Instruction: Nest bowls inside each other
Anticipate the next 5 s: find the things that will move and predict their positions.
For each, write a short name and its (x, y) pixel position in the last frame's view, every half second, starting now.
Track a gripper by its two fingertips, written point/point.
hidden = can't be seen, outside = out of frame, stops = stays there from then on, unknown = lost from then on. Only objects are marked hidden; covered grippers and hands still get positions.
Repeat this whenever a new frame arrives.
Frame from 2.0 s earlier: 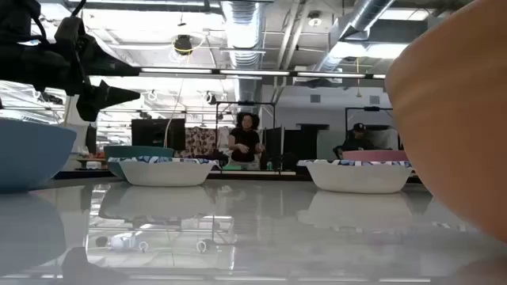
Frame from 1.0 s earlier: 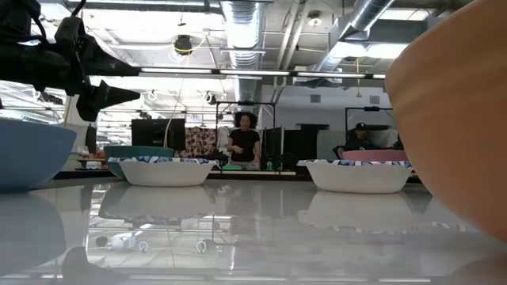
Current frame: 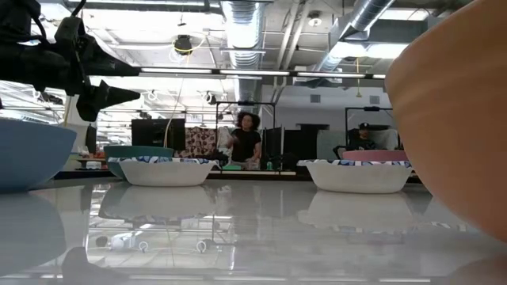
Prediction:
robot's left gripper: (138, 94)/(137, 73) (138, 94)/(137, 73) (138, 93)/(137, 73) (138, 97)/(139, 71) (138, 62)/(136, 32) (146, 25)/outside (157, 18)/outside (156, 16)/outside (155, 23)/outside (154, 24)/outside (153, 27)/outside
robot's right gripper: (402, 75)/(391, 85) (401, 75)/(391, 85) (398, 71)/(390, 89) (397, 69)/(390, 88) (397, 30)/(391, 50) (418, 60)/(423, 70) (450, 93)/(454, 100) (429, 118)/(425, 124) (446, 151)/(440, 154) (447, 163)/(442, 162) (458, 182)/(452, 181)

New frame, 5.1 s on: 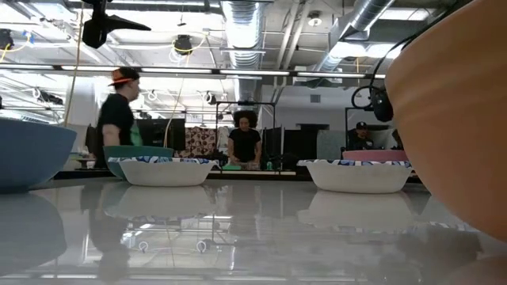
white paper bowl with blue pattern: (358, 176) (356, 176) (348, 176) (347, 176) (347, 176) (347, 176) (351, 176) stops
white paper bowl with blue pattern: hidden hidden (445, 159) (403, 129) (361, 98) (355, 129) (352, 153) (353, 164) stops
robot's right gripper: (460, 183)/(454, 183) (463, 176)/(462, 176) (445, 148)/(445, 148) (411, 104)/(411, 105) (365, 105)/(366, 106) (354, 139)/(354, 140) (354, 155)/(354, 157) (352, 152)/(353, 158) (333, 130)/(335, 136) (252, 85)/(259, 93) (218, 112)/(230, 124)

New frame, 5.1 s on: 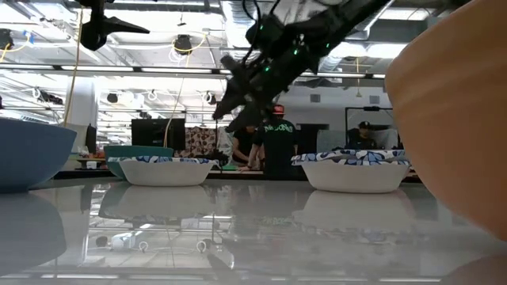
white paper bowl with blue pattern: (165, 171) (165, 171) (181, 154) (208, 130) (242, 102) (276, 74) (315, 113) (348, 145) (351, 158) stops
robot's left gripper: (152, 30)/(158, 2) (152, 31)/(158, 2) (154, 36)/(162, 8) (155, 38)/(164, 10) (156, 38)/(164, 10) (155, 38)/(164, 10) (156, 37)/(163, 9) (156, 37)/(163, 9) (156, 37)/(163, 9) (156, 38)/(163, 10) (162, 51)/(172, 27)
robot's right gripper: (212, 116)/(224, 130) (203, 150)/(218, 161) (208, 165)/(222, 173) (219, 175)/(220, 176) (238, 142)/(238, 142) (310, 87)/(310, 87) (373, 109)/(373, 109) (389, 141)/(389, 141) (387, 141)/(392, 146) (378, 123)/(383, 128) (378, 127)/(380, 129)

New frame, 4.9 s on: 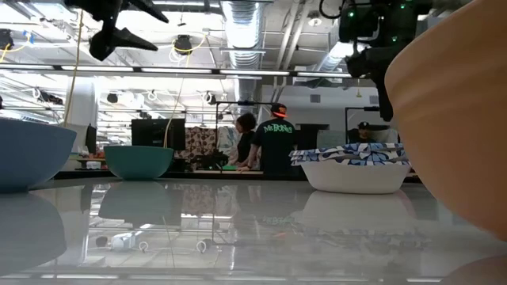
pink bowl: hidden hidden hidden (375, 137) (344, 106) (344, 98) (352, 116) (352, 133) (355, 145) (357, 153) (357, 153)
robot's left gripper: (160, 48)/(169, 23) (163, 53)/(174, 29) (162, 54)/(173, 30) (162, 54)/(173, 30) stops
robot's right gripper: (379, 121)/(381, 124) (378, 145)/(380, 142) (377, 164)/(378, 161) (369, 141)/(369, 141) (347, 97)/(347, 97) (394, 94)/(393, 94) (396, 109)/(395, 109) (403, 143)/(401, 143) (405, 159)/(404, 159) stops

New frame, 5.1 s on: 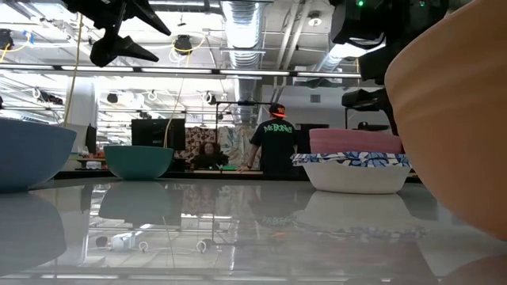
robot's right gripper: (409, 159)/(408, 160) (407, 159)/(406, 159) (405, 159)/(403, 159) (405, 160)/(395, 161) (391, 143)/(378, 144) (389, 112)/(377, 115) (449, 58)/(443, 68) outside outside outside outside

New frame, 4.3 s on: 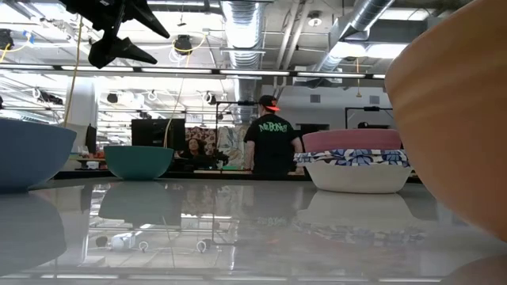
light grey bowl: hidden hidden hidden hidden hidden hidden hidden (353, 109) (352, 119) (351, 130) (350, 142)
robot's right gripper: outside outside outside outside outside (505, 116)/outside (428, 82)/(429, 82) (368, 111)/(368, 111) (367, 131)/(367, 131) (358, 138)/(359, 139) (355, 135)/(359, 138)

